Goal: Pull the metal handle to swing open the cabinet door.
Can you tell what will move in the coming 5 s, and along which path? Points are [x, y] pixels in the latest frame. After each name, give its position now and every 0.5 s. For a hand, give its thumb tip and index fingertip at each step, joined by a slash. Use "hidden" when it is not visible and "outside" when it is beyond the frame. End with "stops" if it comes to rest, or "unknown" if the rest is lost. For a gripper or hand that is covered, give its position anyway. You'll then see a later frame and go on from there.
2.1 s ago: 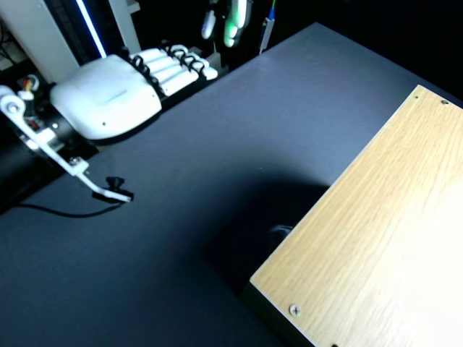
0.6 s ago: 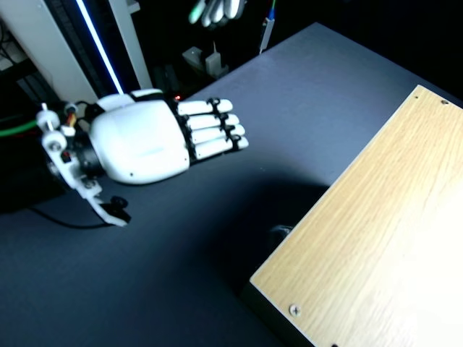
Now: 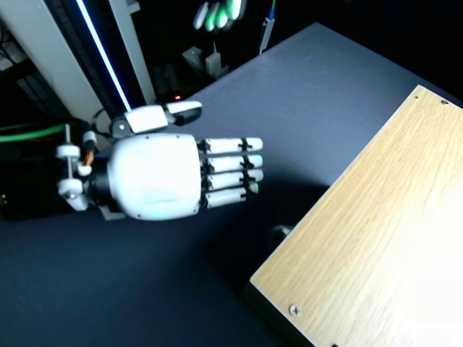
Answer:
reddish-brown cabinet door with metal handle: [307, 212] [307, 212] [307, 212] [307, 212] [307, 212] [307, 212] [307, 212] [307, 212] [307, 212] [303, 205] [297, 196]
left white robot hand: [200, 107]/[262, 144] [218, 119]/[275, 168] [213, 140]/[266, 196] [211, 168]/[260, 227] [218, 183]/[260, 239] [227, 189]/[265, 244] [236, 194]/[270, 250] [245, 200]/[275, 255] [248, 182]/[280, 248] [239, 169]/[269, 236] [229, 159]/[252, 224]
right white robot hand: [197, 27]/[210, 30] [195, 26]/[210, 30] [195, 26]/[211, 30] [195, 27]/[210, 31] [199, 30]/[213, 33] [196, 26]/[209, 28] [193, 22]/[205, 23] [190, 18]/[202, 19] [183, 10]/[195, 10] stops

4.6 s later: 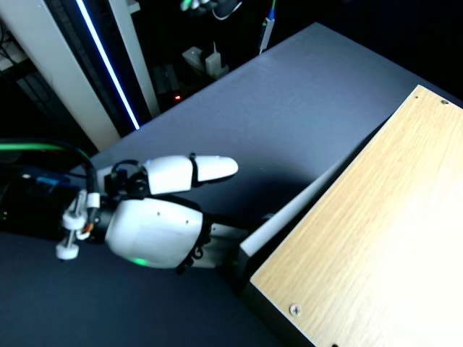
reddish-brown cabinet door with metal handle: [302, 203] [296, 194] [292, 187] stops
left white robot hand: [237, 167]/[265, 233] [227, 157]/[249, 222] [217, 151]/[235, 214] [207, 156]/[230, 218] [197, 162]/[225, 221] [181, 162]/[217, 219] [169, 174]/[211, 227] [162, 196]/[205, 248] [162, 215]/[209, 266] [180, 220]/[224, 274] [201, 212]/[236, 274]
right white robot hand: [183, 9]/[195, 8] [185, 13]/[197, 12] [188, 16]/[199, 15] [190, 19]/[201, 20] [192, 22]/[204, 24] [195, 26]/[208, 28] stops

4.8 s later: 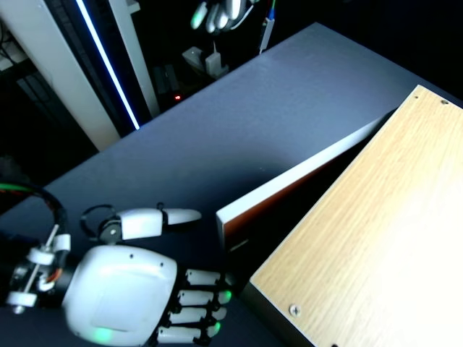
reddish-brown cabinet door with metal handle: [293, 189] [290, 183] [286, 177] [283, 169] [281, 160] [280, 153] [280, 146] [282, 138] [284, 134] stops
left white robot hand: [200, 215]/[234, 279] [202, 207]/[239, 266] [204, 198]/[243, 252] [203, 185]/[244, 232] [195, 167]/[239, 205] [187, 152]/[235, 186] [185, 132]/[235, 163] [180, 111]/[232, 139] [174, 106]/[228, 127] [169, 110]/[226, 123] [166, 118]/[224, 124]
right white robot hand: [195, 27]/[211, 31] [196, 28]/[210, 31] [198, 29]/[210, 31] [199, 30]/[210, 31] [200, 32]/[212, 32] [201, 33]/[212, 33] [203, 35]/[215, 36] [200, 32]/[212, 32] [196, 27]/[206, 26] [194, 24]/[203, 22] [192, 22]/[203, 21]

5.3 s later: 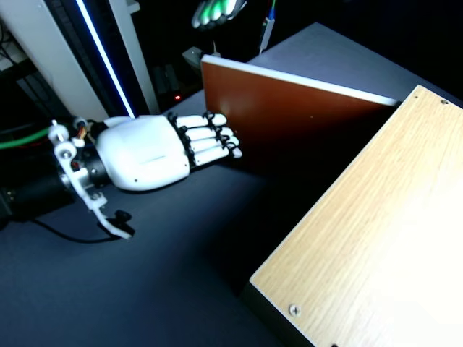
reddish-brown cabinet door with metal handle: [287, 129] [288, 127] [290, 123] [292, 121] [294, 118] [297, 116] [299, 113] [303, 110] [307, 107] stops
left white robot hand: [170, 121]/[226, 120] [174, 118]/[226, 119] [180, 114]/[229, 113] [186, 111]/[233, 109] [191, 108]/[237, 106] [199, 105]/[242, 103] [208, 102]/[248, 100] [215, 98]/[254, 96] [221, 93]/[259, 92] [225, 96]/[262, 96] [223, 115]/[267, 119]

